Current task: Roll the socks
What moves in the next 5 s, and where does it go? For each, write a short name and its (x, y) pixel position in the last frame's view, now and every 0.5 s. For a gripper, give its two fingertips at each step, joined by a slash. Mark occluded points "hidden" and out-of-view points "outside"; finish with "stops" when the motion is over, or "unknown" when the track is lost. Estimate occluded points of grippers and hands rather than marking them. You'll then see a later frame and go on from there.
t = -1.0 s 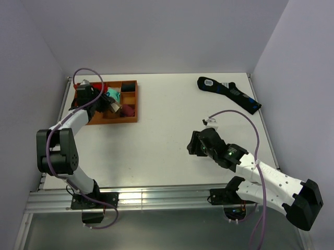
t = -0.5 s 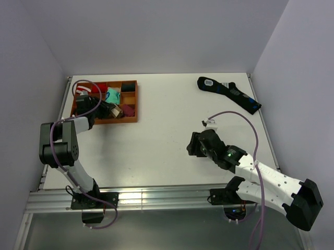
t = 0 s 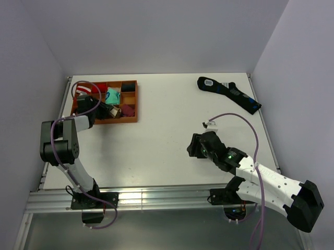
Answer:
beige and brown rolled sock: (114, 112) (113, 112) (109, 109) (109, 109) (109, 109) (105, 111) stops
orange wooden compartment tray: (105, 103) (105, 103) (101, 100) (100, 99) (100, 99) (98, 101) stops
robot's left gripper: (110, 111)/(112, 107) (108, 111)/(111, 108) (104, 110)/(107, 107) (104, 112)/(107, 108) (104, 112)/(107, 108) (100, 115)/(106, 109) (98, 116)/(105, 109) (97, 116)/(105, 108) (96, 113)/(104, 105) (99, 115)/(105, 108) (102, 114)/(103, 112)

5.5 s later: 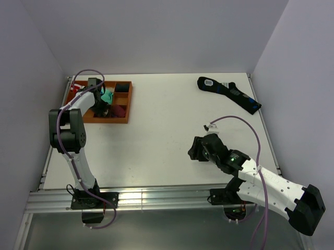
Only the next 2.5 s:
robot's left gripper: (102, 115)/(104, 113) (101, 116)/(105, 111) (99, 116)/(105, 109) (96, 109)/(103, 100) (104, 111)/(119, 102) (117, 132)/(129, 131)
robot's right gripper: (189, 152)/(197, 152) (189, 152)/(197, 152) (189, 152)/(197, 152) (188, 152)/(197, 152) (187, 147)/(202, 148) (194, 142)/(210, 143)

